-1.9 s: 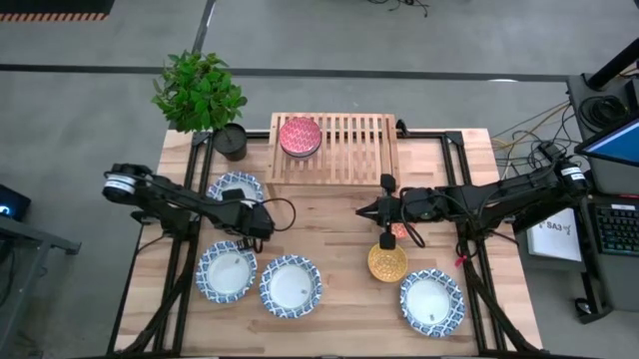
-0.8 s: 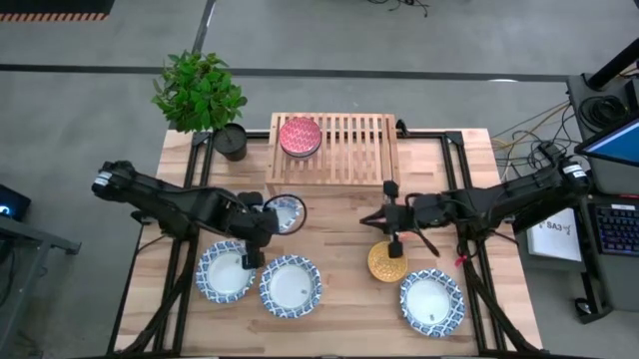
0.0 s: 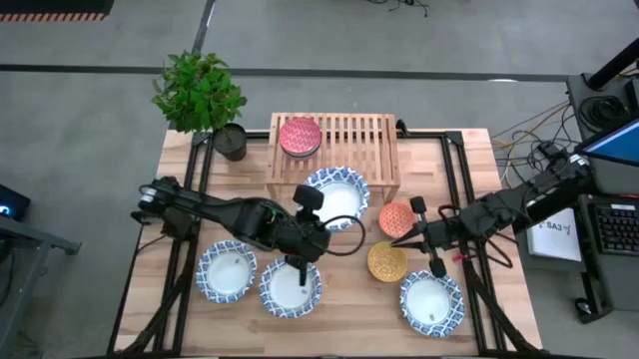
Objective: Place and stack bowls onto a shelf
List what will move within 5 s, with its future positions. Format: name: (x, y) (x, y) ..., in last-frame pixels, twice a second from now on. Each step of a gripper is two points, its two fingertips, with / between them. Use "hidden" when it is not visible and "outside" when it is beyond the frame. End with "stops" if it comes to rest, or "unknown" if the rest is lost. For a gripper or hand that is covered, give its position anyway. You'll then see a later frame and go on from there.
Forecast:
blue and white patterned bowl: (336, 198) (348, 172) (353, 156) (358, 140) stops
robot's left gripper: (323, 222)/(323, 222) (339, 196)/(339, 196) (349, 181)/(349, 181) (355, 165)/(355, 165) (359, 161)/(359, 161) (358, 157)/(358, 160) (354, 154)/(354, 164) (334, 159)/(335, 172) (315, 166)/(316, 176) (285, 173)/(288, 183) (264, 168)/(267, 177)
robot's right gripper: (391, 246)/(391, 246) (394, 244)/(394, 244) (394, 244)/(394, 244) (394, 244)/(394, 244) (394, 244)/(394, 244) (394, 245)/(394, 245) (394, 244)/(394, 244) (390, 226)/(390, 226) (381, 205)/(381, 205) (375, 182)/(375, 182) (369, 169)/(369, 169)

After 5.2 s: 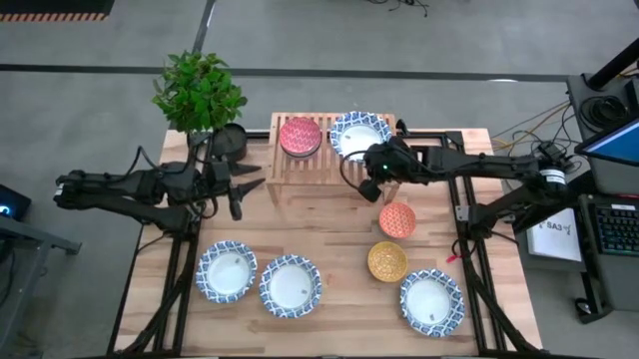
small yellow bowl: (387, 261) (387, 261) (387, 261) (387, 261) (387, 261) (382, 262) (376, 262) (347, 234) (316, 194) (301, 148) (302, 126)
robot's left gripper: (262, 168)/(265, 177) (265, 175)/(268, 184) (264, 179)/(266, 188) stops
robot's right gripper: (363, 167)/(363, 167) (358, 201)/(358, 201) (366, 238)/(366, 238) (373, 265)/(374, 264) (369, 273)/(376, 266) (368, 275)/(373, 270) (364, 277)/(364, 277) (337, 272)/(337, 271) (315, 216)/(315, 216) (313, 158)/(313, 157) (312, 145)/(312, 145)

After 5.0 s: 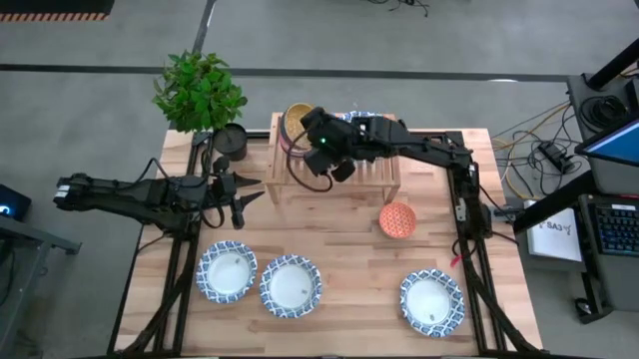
robot's right gripper: (312, 145)/(312, 145) (314, 141)/(314, 141) (316, 146)/(316, 145) (316, 146)/(316, 145) (316, 147)/(314, 143) (315, 143)/(313, 138) (315, 146)/(313, 138) (310, 157)/(311, 149) (297, 210)/(302, 203) (309, 258)/(316, 252) (311, 269)/(318, 262)

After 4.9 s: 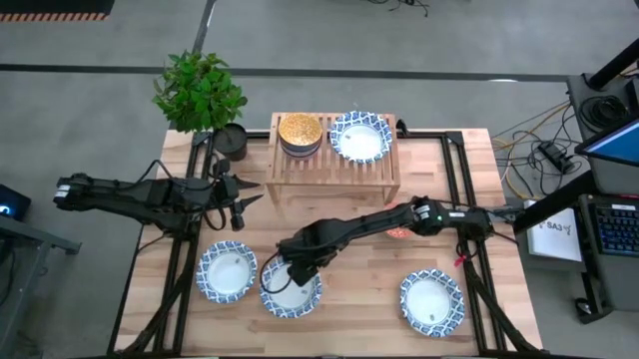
blue and white patterned bowl: (291, 286) (290, 287) (289, 288) (299, 254) (316, 197) (361, 118) (370, 121) (362, 126) (362, 126) stops
robot's right gripper: (312, 268)/(319, 262) (308, 268)/(314, 262) (307, 267)/(307, 266) (305, 259)/(305, 259) (341, 183)/(341, 183) (392, 116)/(392, 116) (397, 116)/(397, 116) (388, 120)/(388, 120) (388, 120)/(388, 120) (383, 119)/(389, 120) (381, 114)/(392, 114)

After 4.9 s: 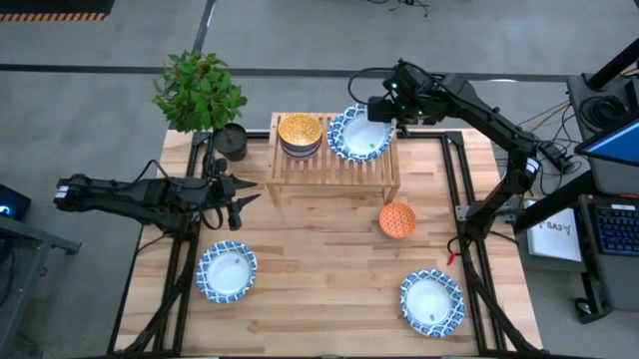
blue and white patterned bowl: (227, 271) (227, 271) (227, 271) (227, 271) (227, 271) (227, 271) (227, 271) (227, 272) (259, 258) (289, 244) (304, 241)
robot's left gripper: (258, 185)/(260, 194) (258, 185)/(260, 194) (258, 185)/(260, 194) (257, 187)/(259, 195) (256, 187)/(259, 195) (253, 234)/(253, 240) (243, 243)/(242, 257) (241, 246)/(239, 256) (256, 241)/(256, 241) (288, 215)/(288, 215) (294, 218)/(294, 218)
robot's right gripper: (381, 115)/(392, 116) (387, 114)/(394, 113) (385, 123)/(385, 123) (386, 125)/(386, 125) (355, 210)/(356, 209) (350, 232)/(350, 232) (350, 233)/(350, 233) (350, 234)/(351, 233) (343, 234)/(344, 234) (332, 232)/(332, 230) (325, 233)/(331, 222)

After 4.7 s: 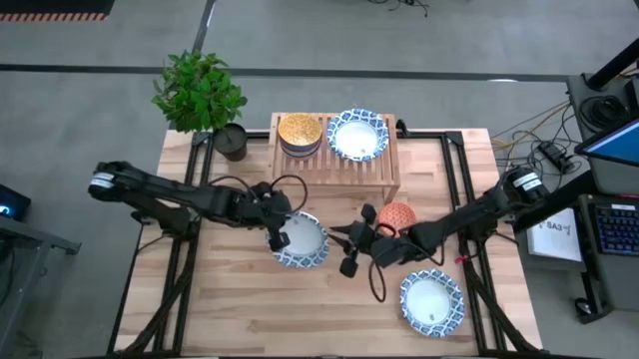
blue and white patterned bowl: (299, 239) (307, 242) (316, 244) (326, 237) (336, 222) (346, 202) (353, 163) (359, 123) (357, 133) stops
robot's left gripper: (290, 217)/(290, 217) (298, 219)/(298, 219) (308, 221)/(308, 221) (312, 222)/(313, 226) (308, 211)/(309, 225) (292, 201)/(293, 215) (281, 191)/(282, 204) (275, 193)/(276, 206) (273, 193)/(274, 205) (273, 194)/(274, 207) (271, 187)/(274, 200)
robot's right gripper: (327, 234)/(329, 229) (325, 232)/(331, 220) (325, 230)/(328, 224) (327, 227)/(327, 227) (329, 224)/(329, 224) (355, 169)/(355, 169) (380, 103)/(380, 103) (370, 103)/(371, 103) (369, 100)/(374, 100) (357, 114)/(361, 112) (349, 180)/(353, 177)

